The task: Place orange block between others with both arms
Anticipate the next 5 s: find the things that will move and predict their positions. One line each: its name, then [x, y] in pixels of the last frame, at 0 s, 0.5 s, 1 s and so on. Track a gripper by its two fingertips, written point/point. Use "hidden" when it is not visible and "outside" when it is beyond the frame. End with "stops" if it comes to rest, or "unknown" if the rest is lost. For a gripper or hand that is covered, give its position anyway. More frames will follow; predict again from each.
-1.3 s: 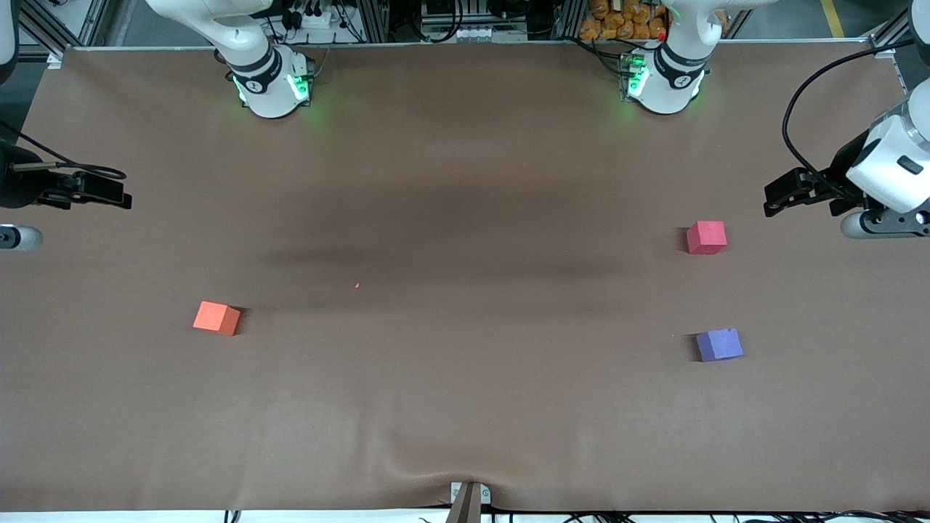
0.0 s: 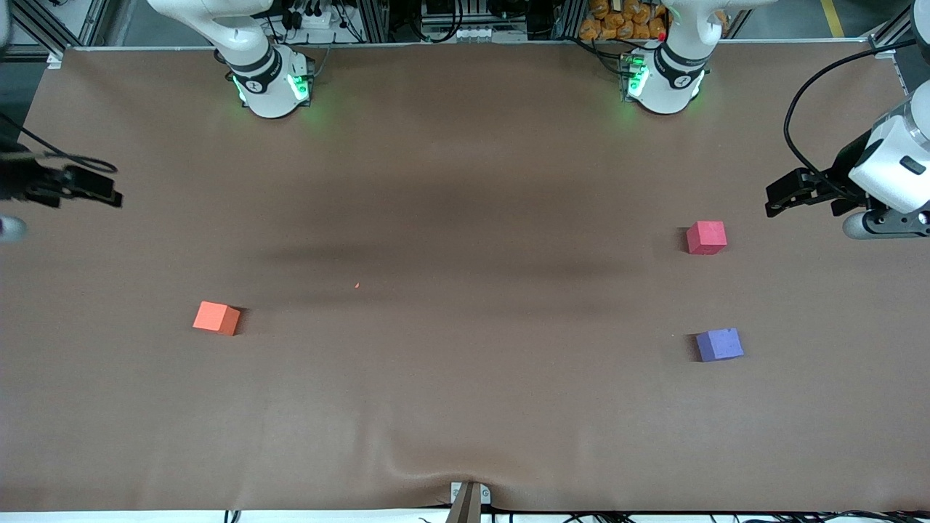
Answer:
orange block: [217, 318] [217, 318] [217, 318] [217, 318] [217, 318] [219, 316] [260, 311] [331, 302] [402, 293] [446, 279] [450, 275]
robot's left gripper: [769, 212]/[829, 211] [769, 212]/[829, 211] [770, 212]/[829, 211] [771, 212]/[831, 211] [771, 209]/[831, 207] [774, 203]/[835, 202] [755, 200]/[816, 201] [757, 204]/[818, 204] [808, 258]/[858, 251] [750, 315]/[785, 299] [705, 327]/[739, 308]
robot's right gripper: [63, 203]/[120, 202] [135, 279]/[184, 278] [146, 312]/[189, 315] [171, 328]/[209, 334] [186, 327]/[222, 333] [205, 322]/[237, 327] [218, 325]/[238, 327] [280, 334]/[302, 332] [391, 304]/[412, 299] [439, 286]/[460, 284] [435, 281]/[471, 278]

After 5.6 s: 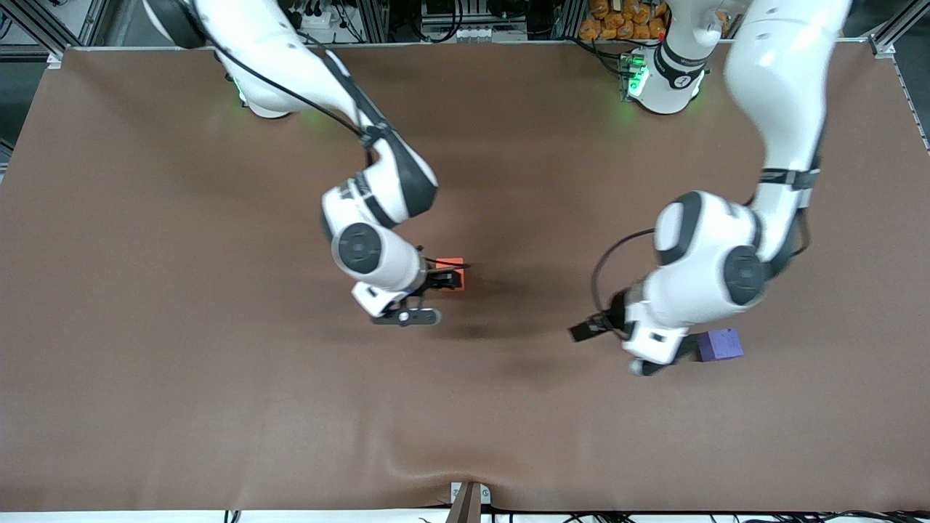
orange block: [450, 275] [450, 275] hidden hidden [481, 263] [606, 292] [684, 299] [707, 290] stops
robot's left gripper: [571, 333]/[606, 315] [479, 323]/[514, 310] [430, 297]/[467, 292] [425, 275]/[458, 272] [463, 259]/[485, 256] [603, 310]/[627, 303] [675, 299]/[697, 292] [697, 286]/[718, 282] [698, 291]/[719, 288] [690, 294]/[717, 291] [709, 292]/[749, 287]
robot's right gripper: [410, 286]/[450, 285] [306, 259]/[354, 260] [177, 228]/[230, 227] [61, 219]/[119, 216] [67, 215]/[124, 211] [61, 207]/[118, 204] [55, 201]/[112, 197] [59, 197]/[116, 193] [64, 195]/[122, 190] stops

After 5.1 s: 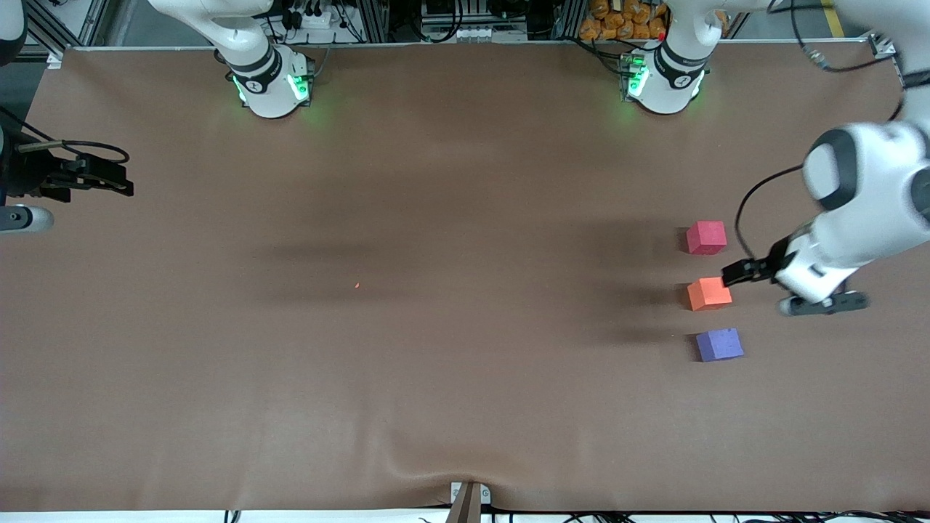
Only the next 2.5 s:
robot's left gripper: [726, 282]/[769, 279] [768, 244]/[822, 244] [766, 210]/[829, 214] stops

